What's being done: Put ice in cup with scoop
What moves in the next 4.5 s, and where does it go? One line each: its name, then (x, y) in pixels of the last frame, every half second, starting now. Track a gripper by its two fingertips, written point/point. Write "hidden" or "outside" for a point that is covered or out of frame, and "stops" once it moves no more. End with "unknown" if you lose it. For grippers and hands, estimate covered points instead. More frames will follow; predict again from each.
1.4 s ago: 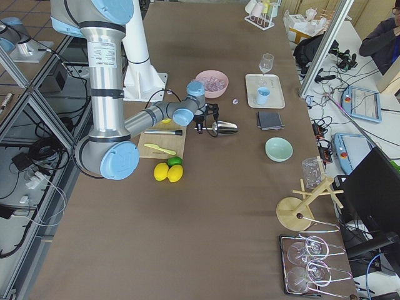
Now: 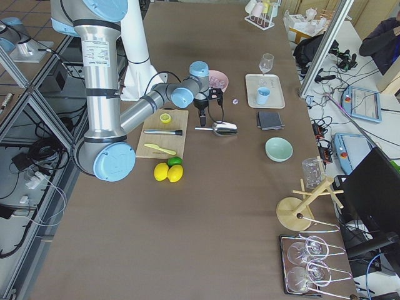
robot's right gripper: (201, 113)/(203, 126) (206, 122)/(208, 137) (209, 157)/(213, 174) (204, 186)/(206, 207) (201, 194)/(201, 216) (202, 195)/(200, 217) (201, 199)/(199, 221) stops

